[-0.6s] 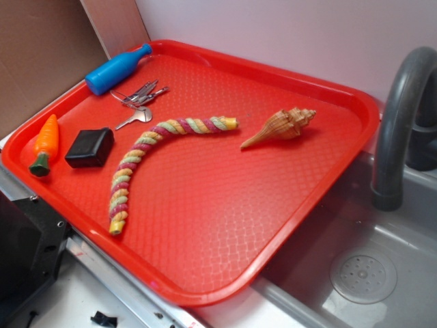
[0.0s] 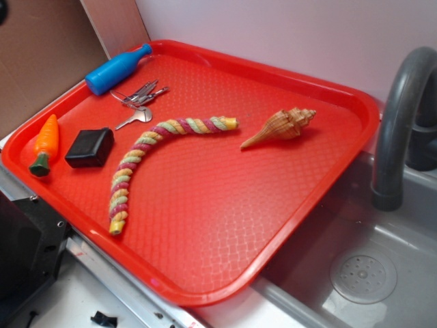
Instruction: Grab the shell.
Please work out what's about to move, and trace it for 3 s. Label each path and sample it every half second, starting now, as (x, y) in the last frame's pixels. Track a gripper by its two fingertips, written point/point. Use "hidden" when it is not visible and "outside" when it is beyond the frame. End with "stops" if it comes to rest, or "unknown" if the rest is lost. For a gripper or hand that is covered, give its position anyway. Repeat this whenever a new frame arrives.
tan spiral seashell: (281, 126) (281, 126) (281, 126) (281, 126) (268, 112) (235, 77) (108, 0)
robot's right gripper: outside/(11, 12) (130, 14)/(159, 25) (248, 75)/(271, 98) (284, 118)/(302, 148) (291, 124)/(305, 149) (252, 101)/(272, 120) outside/(152, 1)

